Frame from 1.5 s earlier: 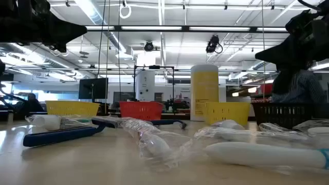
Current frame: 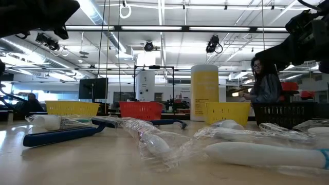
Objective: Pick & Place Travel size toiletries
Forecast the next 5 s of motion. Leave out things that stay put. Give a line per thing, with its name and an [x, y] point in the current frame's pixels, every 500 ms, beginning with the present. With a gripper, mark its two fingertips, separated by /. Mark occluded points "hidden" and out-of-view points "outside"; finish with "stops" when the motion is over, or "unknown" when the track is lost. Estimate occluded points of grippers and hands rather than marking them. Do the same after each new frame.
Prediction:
robot's left gripper: [80, 5]/[79, 4] outside outside outside outside outside [114, 11]/[113, 4] [109, 60]/[109, 55] [96, 104]/[98, 103] [93, 118]/[97, 119] [88, 123]/[89, 124]
robot's right gripper: [256, 57]/[255, 57] [256, 57]/[255, 57] [254, 58]/[254, 58] [256, 44]/[255, 44] [254, 31]/[254, 31] [250, 20]/[248, 24] [227, 16]/[225, 23] [204, 37]/[203, 43] [192, 47]/[191, 55] [174, 53]/[175, 60] [169, 54]/[171, 60]

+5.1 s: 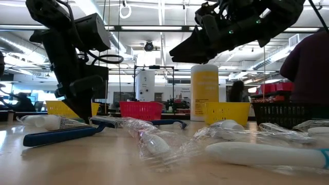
plastic-wrapped white toothbrush: [58, 122] [80, 94] [92, 76] [89, 82] [89, 96] hidden hidden hidden hidden hidden hidden
robot's left gripper: [88, 124]/[89, 124] [106, 98]/[107, 98] [101, 75]/[102, 75] [100, 78]/[101, 78] [91, 101]/[91, 101] [89, 106]/[91, 107] [92, 96]/[99, 98] [101, 75]/[106, 73] [106, 75]/[109, 73] [93, 101]/[98, 98] [73, 112]/[82, 109]
robot's right gripper: [169, 54]/[171, 60] [169, 57]/[172, 63] [168, 54]/[171, 59] [168, 54]/[171, 60] [168, 55]/[171, 60] [168, 55]/[171, 60] [168, 55]/[171, 60] [169, 59]/[172, 63] [173, 56]/[172, 63] [173, 67]/[173, 75] [173, 72]/[172, 80]

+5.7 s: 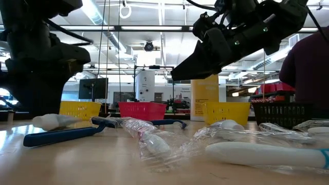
small white toothpaste tube: [56, 121] [62, 123] [62, 123] [58, 123] [54, 123] [51, 123] [57, 122] [64, 118] [92, 102] [136, 78] hidden
robot's left gripper: [42, 122]/[53, 120] [50, 116]/[59, 112] [68, 104]/[84, 94] [63, 124]/[78, 119] [54, 129]/[67, 127] [56, 129]/[64, 128] [64, 127]/[70, 127] [69, 126]/[76, 125] [96, 95]/[102, 93] [138, 78]/[143, 76] [141, 97]/[145, 96]
robot's right gripper: [170, 75]/[172, 79] [164, 61]/[165, 68] [165, 64]/[165, 69] [166, 66]/[166, 72] [166, 67]/[166, 72] [167, 67]/[167, 73] [170, 72]/[170, 79] [172, 70]/[170, 77] [173, 72]/[171, 79] [174, 79]/[173, 84] [174, 80]/[173, 84]

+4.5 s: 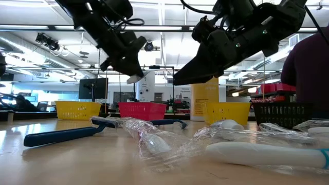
blue disposable razor: [163, 123] [163, 123] [163, 123] [163, 123] [163, 123] [163, 123] [164, 122] [163, 111] [161, 90] [207, 83] hidden
robot's left gripper: [138, 78]/[143, 76] [141, 97]/[145, 96] [139, 105]/[143, 105] [136, 107]/[142, 106] [135, 77]/[141, 73] [120, 62]/[123, 58] [119, 67]/[120, 62] [121, 64]/[122, 59] [121, 64]/[122, 59] [122, 63]/[123, 59] [124, 61]/[126, 55]
robot's right gripper: [174, 79]/[173, 84] [174, 80]/[173, 84] [174, 80]/[173, 85] [175, 82]/[174, 86] [176, 84]/[176, 88] [167, 98]/[168, 101] [164, 120]/[166, 120] [169, 129]/[169, 128] [164, 102]/[165, 103] [214, 78]/[216, 78] [221, 109]/[224, 110]

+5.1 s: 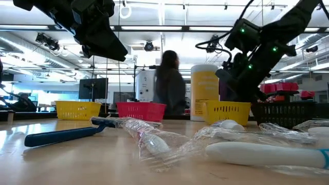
robot's left gripper: [125, 59]/[127, 54] [128, 54]/[130, 48] [127, 6]/outside [128, 11]/[127, 1] [131, 18]/[130, 7] [129, 18]/[129, 6] [127, 47]/[126, 36] [115, 36]/[114, 27] [115, 39]/[115, 31] stops
robot's right gripper: [222, 112]/[224, 112] [214, 106]/[220, 108] [195, 58]/[198, 63] [197, 39]/[196, 49] [205, 29]/[200, 41] [215, 2]/[200, 25] [189, 40]/[182, 55] [150, 81]/[156, 85] [150, 110]/[157, 111] [146, 126]/[153, 126] [149, 130]/[152, 129]

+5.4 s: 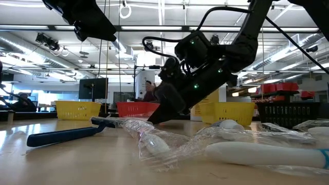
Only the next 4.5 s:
plastic-wrapped black comb: [141, 123] [165, 97] [214, 69] [275, 98] hidden hidden hidden hidden hidden hidden
robot's left gripper: [116, 39]/[116, 32] [115, 40]/[116, 32] [116, 40]/[116, 32] [116, 39]/[116, 32] [116, 39]/[116, 32] [116, 39]/[116, 32] [115, 39]/[116, 31] [115, 55]/[113, 45] [141, 67]/[134, 53] [168, 72]/[155, 61]
robot's right gripper: [148, 128]/[150, 128] [147, 112]/[148, 112] [221, 67]/[221, 68] [290, 97]/[290, 97] [286, 117]/[288, 116] [284, 116]/[288, 115] [242, 79]/[244, 82] [213, 29]/[206, 41] [216, 25]/[207, 41] [213, 42]/[205, 54]

